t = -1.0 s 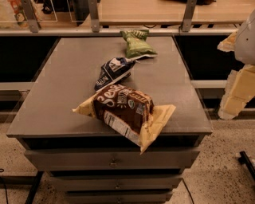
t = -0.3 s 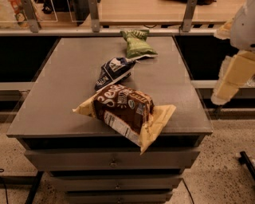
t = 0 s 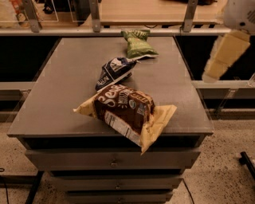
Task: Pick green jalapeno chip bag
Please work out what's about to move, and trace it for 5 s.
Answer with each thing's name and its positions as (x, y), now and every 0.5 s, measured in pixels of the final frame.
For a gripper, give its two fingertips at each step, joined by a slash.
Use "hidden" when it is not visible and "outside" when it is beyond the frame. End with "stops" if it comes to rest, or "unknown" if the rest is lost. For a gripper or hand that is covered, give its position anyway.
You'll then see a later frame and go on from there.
robot gripper with yellow fingers: (208, 80)/(206, 73) (190, 58)/(191, 51) (179, 49)/(180, 42) (145, 42)/(149, 36) (117, 35)/(124, 29) (113, 30)/(122, 24) (112, 28)/(121, 22) (114, 25)/(127, 20) (121, 23)/(137, 19) (119, 25)/(137, 21) (119, 31)/(137, 26)

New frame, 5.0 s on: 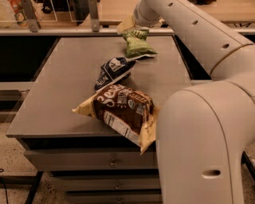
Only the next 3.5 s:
green jalapeno chip bag: (138, 45) (138, 45) (138, 45) (137, 45) (135, 44) (132, 41) (133, 31) (135, 22)
robot gripper with yellow fingers: (119, 31)/(137, 26) (119, 36)/(139, 31) (120, 42)/(140, 36) (121, 45)/(139, 39) (126, 45)/(136, 40) (127, 43)/(132, 40) (129, 33)/(134, 30) (132, 24)/(137, 21)

